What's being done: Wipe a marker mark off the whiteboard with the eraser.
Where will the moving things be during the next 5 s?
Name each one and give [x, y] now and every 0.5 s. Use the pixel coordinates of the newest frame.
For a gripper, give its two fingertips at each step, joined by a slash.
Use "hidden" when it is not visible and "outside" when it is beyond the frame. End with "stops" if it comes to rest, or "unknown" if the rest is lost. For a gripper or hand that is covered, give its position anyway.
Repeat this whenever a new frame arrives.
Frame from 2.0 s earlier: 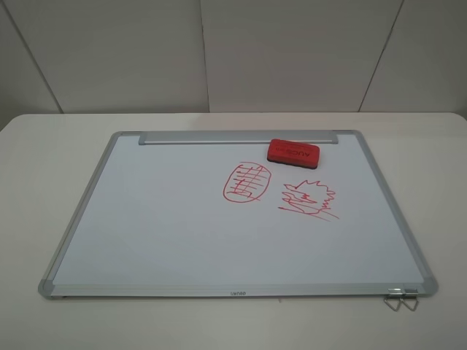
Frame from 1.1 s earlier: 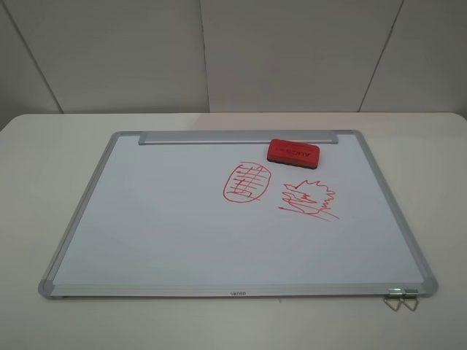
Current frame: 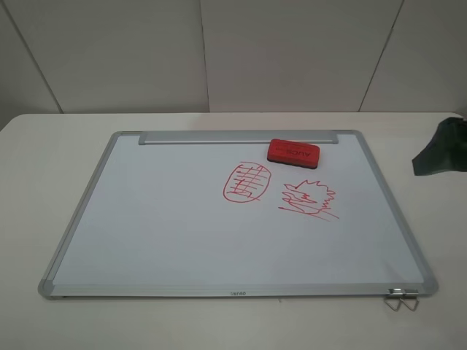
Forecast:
red whiteboard eraser: [293, 154] [293, 154] [293, 154] [293, 154] [293, 154] [293, 154] [293, 154] [293, 154] [293, 154] [287, 149] [265, 144]
black robot gripper: [414, 169]/[463, 175] [338, 137]/[384, 132] [306, 146]/[316, 129] [297, 152]/[304, 132] [293, 157]/[301, 136] [289, 163]/[297, 140] [287, 167]/[295, 143] [288, 170]/[295, 144] [290, 166]/[296, 146] [283, 160]/[290, 141] [258, 153]/[271, 137]

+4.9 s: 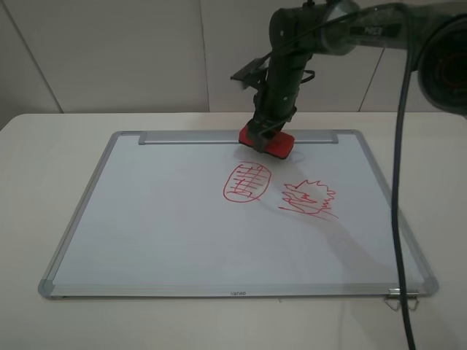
red whiteboard eraser: [266, 142] [263, 152] [260, 159] [254, 162] [241, 172] [216, 192] [197, 207] [214, 202] [249, 185] [264, 173] [269, 166]
black robot gripper: [259, 151]/[271, 135] [256, 161]/[268, 144] [253, 169]/[265, 151] [248, 172]/[260, 154] [234, 182]/[248, 164] [206, 204]/[224, 182] [186, 221]/[207, 196] [202, 214]/[224, 192] [238, 195]/[260, 176] [253, 182]/[274, 165] [256, 174]/[278, 158]

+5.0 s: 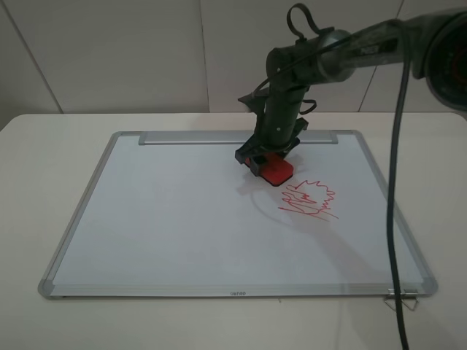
red whiteboard eraser: [269, 166] [219, 194] [241, 176] [324, 188] [365, 218] [373, 244] stops
black robot gripper: [256, 174]/[278, 158] [206, 205]/[227, 185] [225, 185]/[255, 165] [305, 194]/[341, 182] [343, 220]/[384, 212] [351, 248]/[394, 240] [352, 245]/[393, 237] [379, 215]/[421, 213] [405, 185]/[450, 190] outside outside

